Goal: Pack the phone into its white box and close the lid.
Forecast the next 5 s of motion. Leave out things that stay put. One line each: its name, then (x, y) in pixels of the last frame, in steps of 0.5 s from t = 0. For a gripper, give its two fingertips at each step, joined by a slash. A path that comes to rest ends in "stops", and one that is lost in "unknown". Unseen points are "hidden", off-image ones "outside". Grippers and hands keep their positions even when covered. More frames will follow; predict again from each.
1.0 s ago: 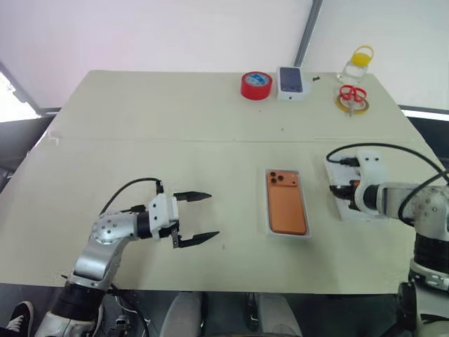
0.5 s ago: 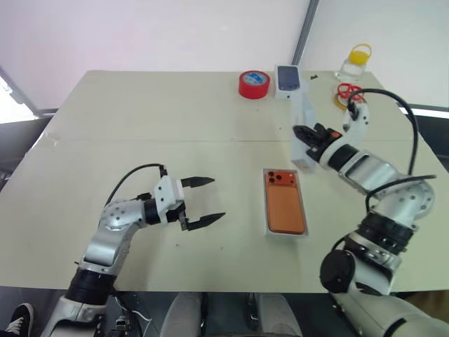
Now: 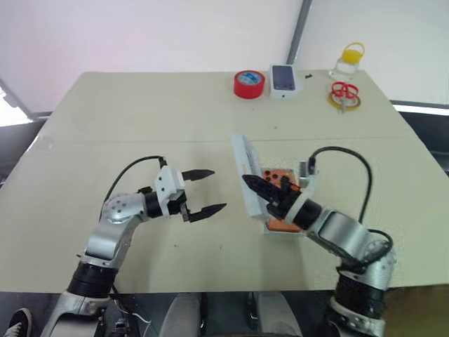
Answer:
white box lid with orange phone picture: (250, 177) (243, 196) (263, 199) (278, 203) (285, 205) (290, 206) (294, 205) (295, 203) (293, 204) stops
left gripper: (215, 172)/(227, 204) (221, 186)/(223, 192) (251, 190)/(252, 193) (275, 187)/(277, 189) (271, 187)/(272, 189) (265, 193)/(266, 195) (268, 189)/(269, 191) (272, 185)/(273, 187) (283, 184)/(284, 185) (291, 186)/(293, 188) (237, 174)/(247, 190)
right gripper: (242, 176)/(243, 178) (237, 192)/(238, 194) (264, 188)/(265, 190) (314, 175)/(315, 178) (323, 182)/(323, 184) (315, 193)/(314, 195) (314, 194)/(313, 196) (312, 195)/(311, 198) (305, 211)/(304, 213) (297, 225)/(295, 227) (300, 200)/(290, 216)

